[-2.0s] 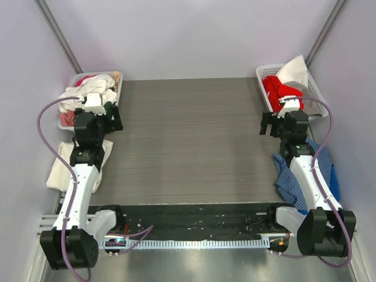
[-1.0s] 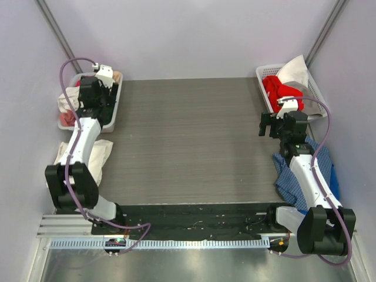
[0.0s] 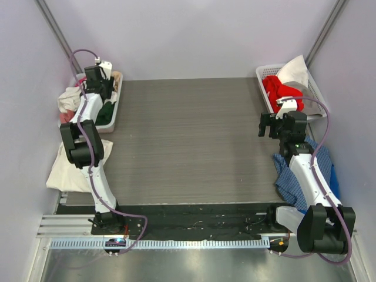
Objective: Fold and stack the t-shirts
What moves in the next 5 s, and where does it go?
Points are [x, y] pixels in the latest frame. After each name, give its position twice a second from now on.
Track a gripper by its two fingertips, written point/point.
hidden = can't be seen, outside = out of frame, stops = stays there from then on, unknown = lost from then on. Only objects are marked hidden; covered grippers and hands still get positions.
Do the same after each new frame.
white t-shirt with green sleeves: [94, 98] [94, 98] [95, 96] [108, 94] [144, 101] [162, 126] [167, 127] [170, 121] [172, 118] [185, 125] [210, 139]
robot's left gripper: [94, 90]/[106, 92] [96, 90]/[102, 91] [98, 89]/[98, 89] [115, 71]/[115, 71] [138, 64]/[138, 64] [194, 115]/[194, 115] [207, 107]/[207, 107] [211, 89]/[211, 89] [217, 100]/[217, 100] [239, 103]/[239, 103] [232, 136]/[232, 136]

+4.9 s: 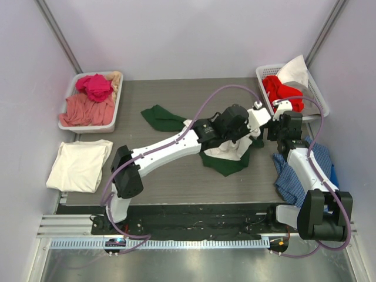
white t-shirt with green sleeves: [210, 139] [210, 140] [215, 143] stops
robot's left gripper: [241, 127]/[242, 128] [232, 139]/[232, 139] [249, 140]/[256, 159] [188, 104]/[204, 120] [158, 105]/[174, 118] [149, 104]/[165, 116] [143, 101]/[160, 112] [140, 102]/[157, 112] [140, 102]/[157, 112] [141, 104]/[158, 114] [144, 102]/[159, 111]
robot's right gripper: [259, 130]/[279, 129] [267, 121]/[289, 121] [271, 108]/[293, 107] [253, 113]/[272, 110] [214, 135]/[225, 127] [208, 138]/[217, 130] [203, 137]/[212, 129] [207, 136]/[211, 132] [215, 131]/[215, 131] [239, 111]/[239, 111] [254, 109]/[254, 109]

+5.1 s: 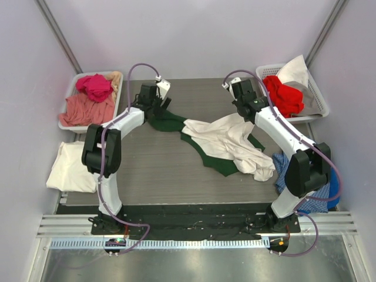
white t-shirt with green sleeves: [217, 142] [217, 142] [217, 143] [217, 143] [217, 143] [217, 142] [212, 130] [202, 108] [193, 87] [191, 73] [189, 60]
robot's left gripper: [145, 101]/[160, 110] [147, 103]/[160, 110] [134, 109]/[148, 114] [139, 111]/[151, 115] [141, 112]/[150, 115] [149, 115]/[149, 115] [138, 89]/[138, 89] [114, 45]/[114, 45] [106, 31]/[106, 31] [85, 3]/[85, 3] outside
robot's right gripper: [254, 110]/[254, 110] [255, 114]/[255, 114] [255, 117]/[255, 117] [256, 116]/[256, 116] [256, 116]/[256, 116] [256, 116]/[256, 116] [263, 80]/[263, 80] [272, 64]/[272, 64] [285, 35]/[285, 35] [301, 7]/[301, 7] [312, 9]/[312, 9]

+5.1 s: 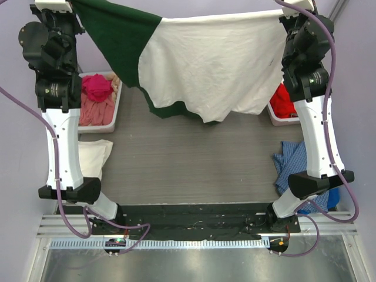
white t-shirt with green sleeves: [189, 59] [192, 69] [195, 80] [197, 90] [193, 87] [186, 50] [181, 45] [183, 63] [180, 124] [188, 136] [185, 134]
robot's left gripper: outside [88, 1]/[88, 1] outside [57, 19]/[57, 19] [85, 40]/[85, 40] outside outside [36, 26]/[36, 26] outside [54, 52]/[54, 52] [92, 75]/[92, 75]
robot's right gripper: [313, 8]/[313, 8] [289, 5]/[289, 5] outside [322, 22]/[322, 22] [294, 44]/[294, 44] [291, 5]/[291, 5] outside [337, 19]/[337, 19] outside [309, 75]/[309, 75] [269, 91]/[269, 91]

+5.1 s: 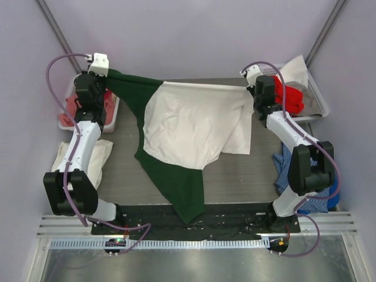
white t-shirt with green sleeves: [184, 133] [187, 130] [192, 130] [193, 127] [192, 92] [193, 45] [186, 49] [189, 73] [189, 95] [183, 75] [174, 53]
robot's left gripper: [94, 73]/[94, 73] [105, 74]/[105, 74] [116, 75]/[116, 75] [120, 75]/[120, 75] [101, 9]/[101, 9] outside [65, 3]/[65, 3] [43, 34]/[43, 34] [58, 41]/[58, 41] [75, 18]/[75, 18] [27, 8]/[27, 8]
robot's right gripper: [267, 89]/[267, 89] [268, 75]/[268, 75] [262, 72]/[262, 72] [261, 76]/[261, 76] [278, 25]/[278, 25] outside outside [311, 24]/[311, 24] [305, 40]/[305, 40] [276, 24]/[276, 24] [300, 12]/[300, 12]

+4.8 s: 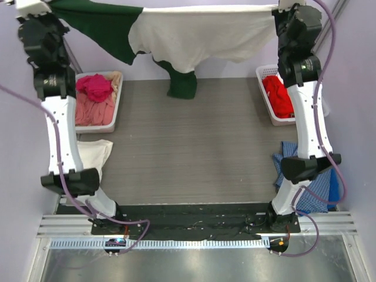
white t-shirt with green sleeves: [171, 36] [181, 92] [189, 128] [193, 132] [195, 141] [197, 147] [198, 150] stops
robot's left gripper: [43, 5]/[43, 5] [74, 75]/[74, 75] [107, 121]/[107, 121] [127, 150]/[127, 150] [131, 169]/[131, 169] [128, 172]/[128, 172] [123, 166]/[128, 178] [131, 128]/[146, 139] [146, 103]/[162, 110] [160, 92]/[174, 102] [158, 94]/[171, 105]
robot's right gripper: [292, 8]/[292, 8] [288, 75]/[288, 75] [271, 122]/[271, 122] [266, 148]/[266, 148] [269, 174]/[269, 174] [276, 183]/[276, 183] [274, 187]/[279, 177] [257, 146]/[272, 137] [246, 119]/[262, 112] [244, 119]/[260, 112] [246, 118]/[263, 111]

